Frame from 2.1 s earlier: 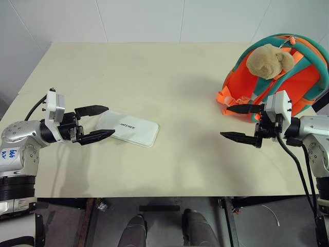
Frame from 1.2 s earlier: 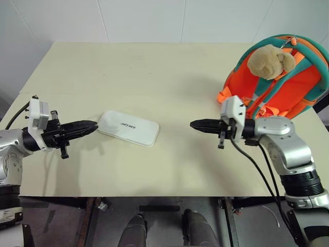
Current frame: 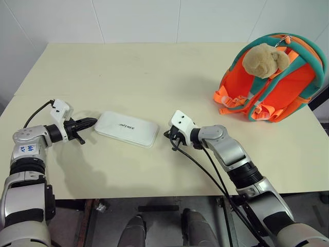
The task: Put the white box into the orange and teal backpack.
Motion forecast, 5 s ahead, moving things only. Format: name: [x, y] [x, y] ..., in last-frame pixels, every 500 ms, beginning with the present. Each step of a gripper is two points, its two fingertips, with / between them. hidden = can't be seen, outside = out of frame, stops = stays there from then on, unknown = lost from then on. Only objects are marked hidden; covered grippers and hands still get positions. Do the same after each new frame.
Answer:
white box: [126, 129] [138, 133] [150, 134] [153, 134] [161, 134] [161, 135] [161, 135] [161, 135] [163, 135] [165, 134] [167, 133]
left gripper: [97, 119]/[97, 121] [107, 128]/[108, 130] [119, 134]/[119, 136] [122, 136]/[122, 138] [129, 137]/[129, 139] [130, 138]/[130, 140] [113, 137]/[115, 140] [103, 130]/[110, 137] [122, 130]/[128, 134] [136, 130]/[142, 132] [140, 129]/[147, 128]
right gripper: [164, 133]/[163, 135] [169, 132]/[168, 134] [183, 130]/[182, 132] [192, 129]/[191, 131] [191, 131]/[190, 132] [191, 130]/[191, 132] [204, 130]/[201, 137] [211, 117]/[203, 134] [201, 125]/[192, 137] [196, 131]/[186, 141] [197, 130]/[185, 140]

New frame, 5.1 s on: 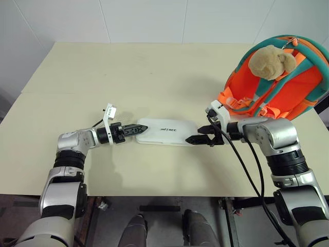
white box: [167, 132] [171, 132] [171, 133] [170, 135] [169, 135] [169, 135] [156, 125] [145, 108] [146, 108] [141, 109] [128, 105]
orange and teal backpack: [275, 79] [275, 79] [275, 79] [275, 79] [275, 79] [275, 79] [275, 79] [275, 79] [275, 79] [271, 78] [257, 79]
tan plush keychain: [267, 61] [267, 61] [267, 61] [267, 61] [267, 61] [267, 61] [267, 61] [267, 61] [267, 61] [258, 58] [225, 49]
left gripper: [141, 129]/[148, 127] [144, 128]/[150, 126] [143, 129]/[151, 132] [145, 130]/[154, 135] [150, 130]/[158, 133] [156, 131]/[162, 131] [143, 123]/[148, 122] [130, 111]/[134, 109] [131, 110]/[135, 108] [127, 111]/[131, 109] [116, 107]/[119, 105]
right gripper: [197, 130]/[185, 140] [201, 128]/[188, 138] [201, 128]/[188, 137] [200, 128]/[186, 138] [199, 127]/[185, 137] [198, 127]/[185, 136] [210, 123]/[196, 131] [255, 107]/[237, 113] [279, 91]/[261, 90] [254, 85]/[243, 80] [224, 87]/[216, 83]

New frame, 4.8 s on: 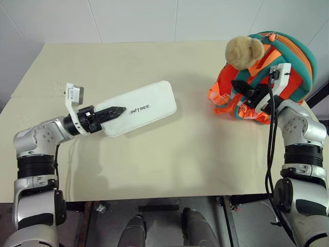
white box: [135, 109] [116, 100] [95, 101] [96, 103] [117, 80] [139, 91] [164, 99] [184, 97] hidden hidden hidden
orange and teal backpack: [266, 78] [243, 81] [196, 98] [200, 109] [199, 109] [201, 110] [202, 110] [199, 110] [195, 112] [192, 113] [190, 114]
tan plush keychain: [244, 52] [198, 43] [163, 58] [186, 93] [181, 94] [183, 92] [182, 91] [183, 89] [189, 90] [187, 92] [180, 99]
left gripper: [123, 111]/[126, 109] [105, 102]/[107, 100] [85, 102]/[87, 100] [85, 104]/[87, 103] [99, 86]/[102, 84] [126, 94]/[129, 94] [153, 98]/[157, 101] [175, 94]/[177, 102] [175, 89]/[173, 107] [168, 85]/[165, 109] [157, 76]/[150, 104]
right gripper: [239, 85]/[231, 82] [200, 89]/[194, 86] [190, 109]/[184, 108] [202, 132]/[198, 133] [197, 132]/[193, 133] [196, 135]/[191, 136] [193, 135]/[189, 136] [190, 135]/[186, 136] [187, 136]/[183, 137] [185, 136]/[181, 137] [183, 135]/[179, 136]

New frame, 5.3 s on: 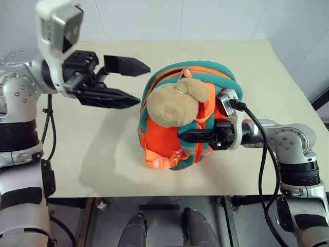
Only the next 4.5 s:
orange and teal backpack: [189, 114] [189, 114] [188, 115] [184, 115] [181, 116] [181, 116] [180, 116] [182, 116] [185, 115] [188, 115]
tan plush keychain: [176, 102] [183, 106] [185, 111] [159, 103] [128, 109] [117, 124] [120, 136] [125, 138] [126, 137] [127, 136]
left gripper: [150, 70]/[140, 101] [178, 83]/[173, 120] [180, 96]/[178, 122] [153, 91]/[152, 113] [123, 98]/[125, 115] [111, 116]/[117, 128] [114, 130]/[121, 139] [117, 132]/[125, 139] [109, 124]/[115, 139] [100, 117]/[105, 138]
right gripper: [181, 135]/[177, 136] [180, 135]/[176, 136] [179, 135]/[175, 136] [177, 136]/[173, 137] [175, 137]/[171, 138] [174, 137]/[170, 138] [174, 138]/[170, 139] [178, 137]/[174, 140] [200, 131]/[195, 145] [222, 124]/[217, 150]

